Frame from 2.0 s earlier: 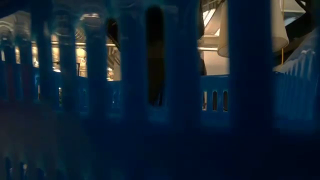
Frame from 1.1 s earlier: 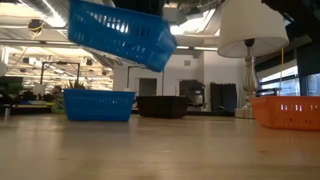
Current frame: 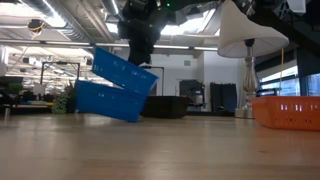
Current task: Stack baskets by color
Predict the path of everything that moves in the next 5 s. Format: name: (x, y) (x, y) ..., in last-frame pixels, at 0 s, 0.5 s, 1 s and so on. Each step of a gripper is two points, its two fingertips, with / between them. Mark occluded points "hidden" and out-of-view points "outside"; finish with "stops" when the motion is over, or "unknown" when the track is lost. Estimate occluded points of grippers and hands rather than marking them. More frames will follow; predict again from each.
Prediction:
blue plastic basket: (124, 71) (138, 78) (134, 98) (133, 102) stops
blue plastic basket: (110, 101) (132, 107) stops
orange plastic basket: hidden hidden hidden hidden hidden hidden hidden (74, 9) (113, 7) (178, 4) (192, 1)
right gripper: (131, 69)/(135, 71) (138, 71)/(149, 69) (139, 62)/(156, 59) outside outside outside outside outside outside outside outside

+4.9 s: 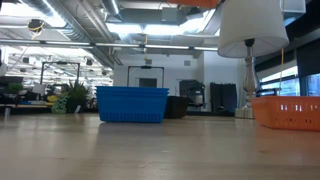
orange plastic basket: (193, 1) (190, 1) (190, 2) (193, 1) (196, 1) (199, 0) hidden hidden hidden (188, 4) (186, 6)

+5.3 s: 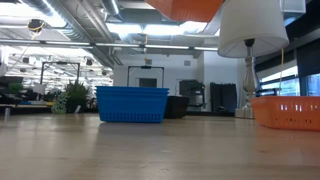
orange plastic basket: (289, 113) (289, 113) (289, 113) (289, 113) (289, 113) (289, 113) (289, 113) (289, 113) (291, 113) (297, 114) (297, 114)
orange plastic basket: (186, 6) (187, 5) (190, 6) (192, 7) (202, 6) hidden (286, 3) (293, 37) (298, 74) (298, 84) (295, 109)
right gripper: outside outside outside outside outside outside outside outside (281, 68)/(285, 68) (275, 72)/(281, 73) (269, 54)/(280, 59)

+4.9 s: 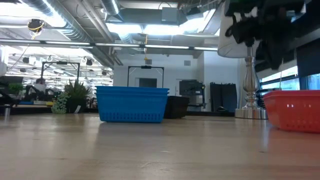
orange plastic basket: hidden hidden hidden hidden hidden hidden hidden hidden hidden (300, 51) (298, 66)
right gripper: (268, 64)/(276, 69) (272, 35)/(288, 38) outside outside outside outside (311, 98)/(319, 99) (304, 86)/(311, 87) (292, 66)/(297, 66) (280, 46)/(284, 45) (278, 57)/(281, 55)

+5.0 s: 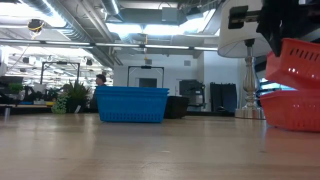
orange plastic basket: (298, 66) (299, 77) (297, 104) stops
right gripper: (278, 57)/(281, 55) (284, 69)/(287, 67) (282, 48)/(290, 47) outside outside outside outside outside outside (290, 21)/(296, 20) (281, 28)/(285, 27)
left gripper: outside outside outside outside outside outside outside outside outside (45, 0)/(49, 1) (58, 8)/(61, 12)

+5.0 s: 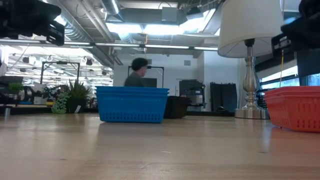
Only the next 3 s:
left gripper: (58, 8)/(61, 12) (71, 20)/(73, 23) (74, 22)/(76, 26) stops

